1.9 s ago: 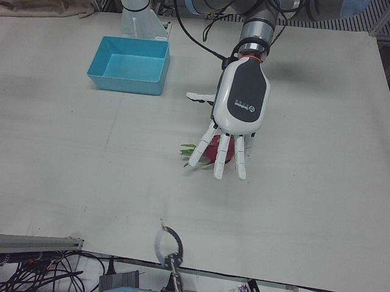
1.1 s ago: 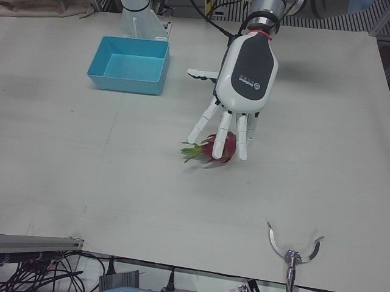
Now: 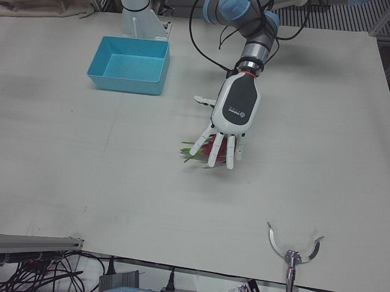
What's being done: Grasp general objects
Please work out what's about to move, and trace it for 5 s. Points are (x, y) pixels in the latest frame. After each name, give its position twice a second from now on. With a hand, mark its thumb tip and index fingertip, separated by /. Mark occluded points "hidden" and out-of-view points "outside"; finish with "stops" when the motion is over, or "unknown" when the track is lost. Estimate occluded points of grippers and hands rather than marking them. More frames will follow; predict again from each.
five-fingered robot hand: (195, 98)/(192, 153) (184, 107)/(188, 160) (182, 112)/(191, 164) (186, 116)/(196, 165) (190, 120)/(202, 166) (194, 124)/(206, 169) (194, 125)/(208, 170) (194, 126)/(210, 170) (196, 127)/(213, 169) (197, 128)/(216, 169) (199, 130)/(218, 166)

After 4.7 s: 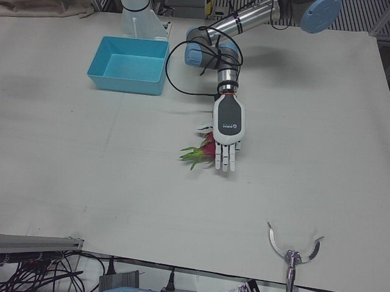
red dragon fruit with green leaves: (212, 148) (212, 146) (212, 145) (213, 144) (180, 126) (147, 109) (117, 89) (89, 68) (63, 42) (40, 9) hidden
five-fingered robot hand: (198, 128)/(218, 169) (200, 132)/(218, 164) (203, 135)/(219, 159) (205, 138)/(220, 154) (173, 120)/(187, 139) (142, 101)/(154, 125) (112, 76)/(121, 106) (82, 50)/(90, 86) (59, 25)/(60, 60) (48, 0)/(35, 24) outside

